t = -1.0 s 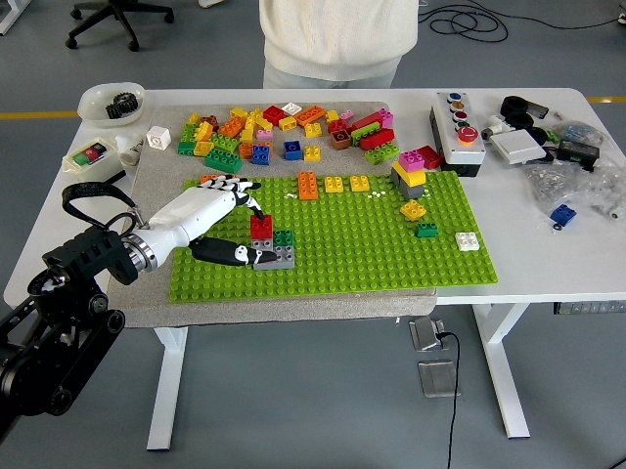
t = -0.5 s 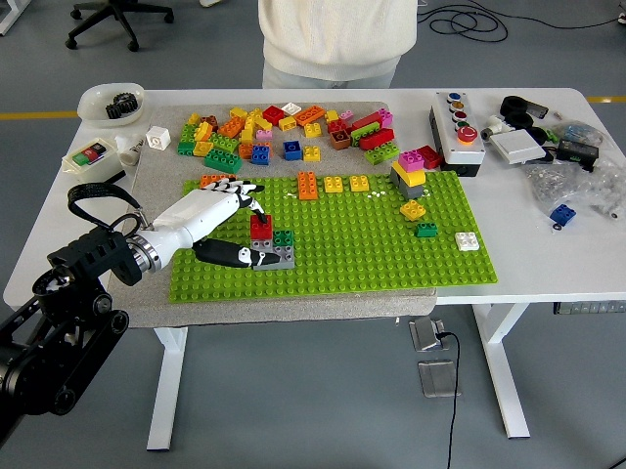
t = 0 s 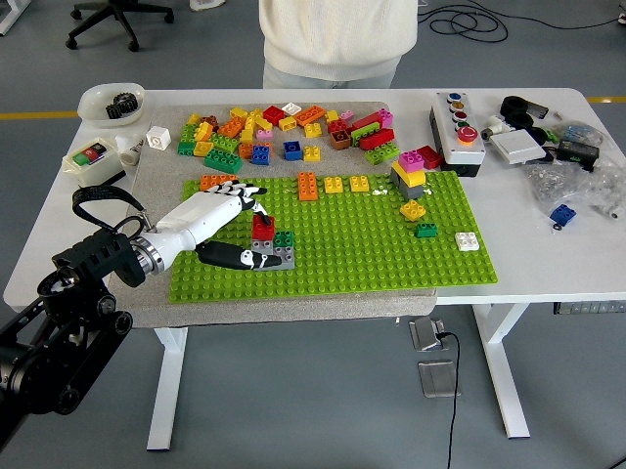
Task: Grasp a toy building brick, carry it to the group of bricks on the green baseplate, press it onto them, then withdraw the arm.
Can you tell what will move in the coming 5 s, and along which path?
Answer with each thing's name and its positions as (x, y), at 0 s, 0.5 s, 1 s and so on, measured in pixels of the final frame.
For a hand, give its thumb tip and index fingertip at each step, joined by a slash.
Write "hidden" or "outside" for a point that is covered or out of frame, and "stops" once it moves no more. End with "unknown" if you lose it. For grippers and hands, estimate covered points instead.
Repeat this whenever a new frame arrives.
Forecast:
black and white robot hand: (282, 261)/(269, 225) (276, 257)/(262, 221) (277, 260)/(264, 225) (275, 258)/(263, 224) (276, 260)/(264, 225) (276, 257)/(263, 220) (274, 229)/(259, 192) (264, 171)/(249, 120) (243, 147)/(233, 92) (209, 135)/(216, 99) (172, 107)/(200, 95)

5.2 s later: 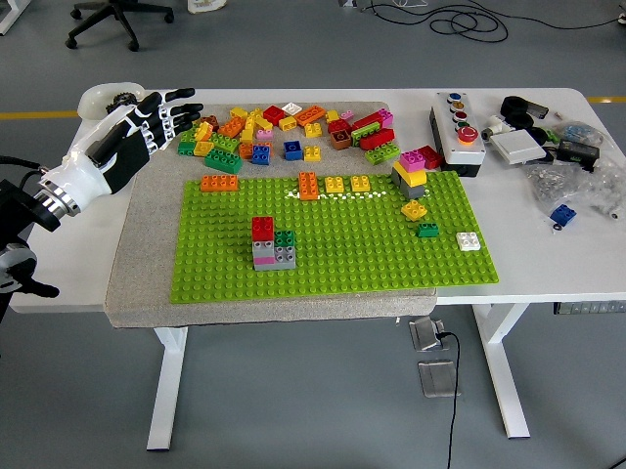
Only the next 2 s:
black and white robot hand: (158, 94)/(195, 92) (147, 85)/(185, 86) (146, 85)/(183, 87) (144, 79)/(182, 83) (144, 76)/(183, 81)

